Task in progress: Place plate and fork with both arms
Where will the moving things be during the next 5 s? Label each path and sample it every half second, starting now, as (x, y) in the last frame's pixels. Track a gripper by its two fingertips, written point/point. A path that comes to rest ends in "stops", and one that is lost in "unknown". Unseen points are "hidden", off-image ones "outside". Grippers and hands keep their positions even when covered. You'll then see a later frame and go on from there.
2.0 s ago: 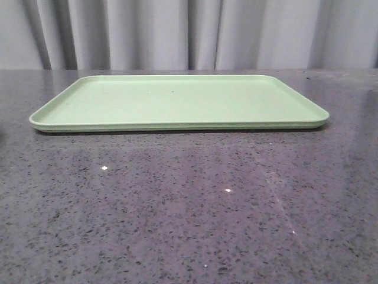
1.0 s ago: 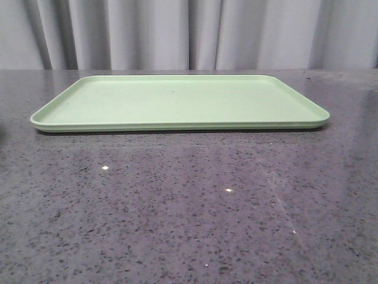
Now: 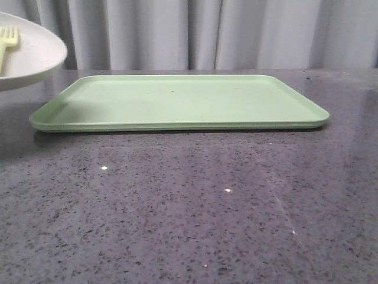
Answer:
pale pink plate: (1, 51) (67, 64) (133, 76) (186, 86) (187, 89) (188, 92) stops
yellow fork: (4, 50) (76, 63) (148, 75) (206, 86) (206, 88) (207, 91) (207, 93) (207, 93) (207, 93) (207, 93) (212, 91)
light blue spoon: hidden hidden hidden (185, 85) (186, 87) (186, 90) stops
robot's left gripper: outside (2, 36)/(4, 35) (115, 43)/(116, 42) (127, 86)/(128, 85) (120, 92)/(137, 81) (91, 59)/(114, 49) outside outside outside stops
robot's right gripper: outside outside outside outside outside outside outside outside (221, 23)/(258, 26) (202, 78)/(237, 79) (206, 96)/(236, 95)

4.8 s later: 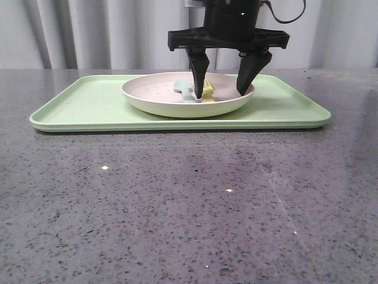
yellow fork: (207, 93) (220, 89) (224, 67) (252, 35) (283, 62) (277, 98) (275, 104) stops
robot's right gripper: (204, 90)/(238, 90) (218, 97)/(223, 96) (217, 85)/(222, 85) (247, 32)/(252, 32) (280, 70)/(285, 70) (278, 85)/(289, 84) (274, 80)/(291, 79) (295, 40)/(314, 41) outside outside outside

